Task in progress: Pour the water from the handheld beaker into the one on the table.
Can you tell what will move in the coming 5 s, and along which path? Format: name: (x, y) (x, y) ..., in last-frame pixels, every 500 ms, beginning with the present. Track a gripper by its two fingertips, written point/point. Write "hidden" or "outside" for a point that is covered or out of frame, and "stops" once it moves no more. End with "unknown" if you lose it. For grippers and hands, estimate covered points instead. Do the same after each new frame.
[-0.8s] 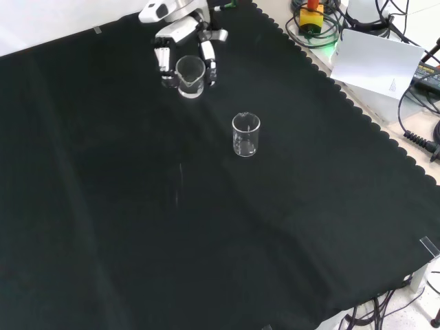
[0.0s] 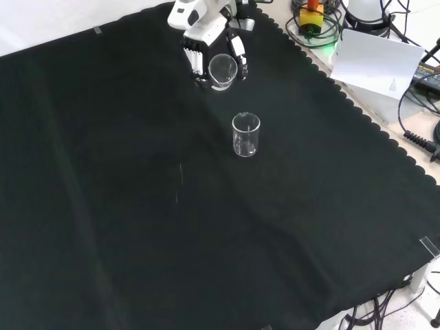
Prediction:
clear glass beaker: (222, 72) (231, 81) (239, 91) (244, 96) stops
white two-finger gripper: (203, 82)/(242, 75) (212, 93)/(250, 83) (220, 103)/(257, 90) (225, 110)/(261, 93) (227, 113)/(263, 95) stops

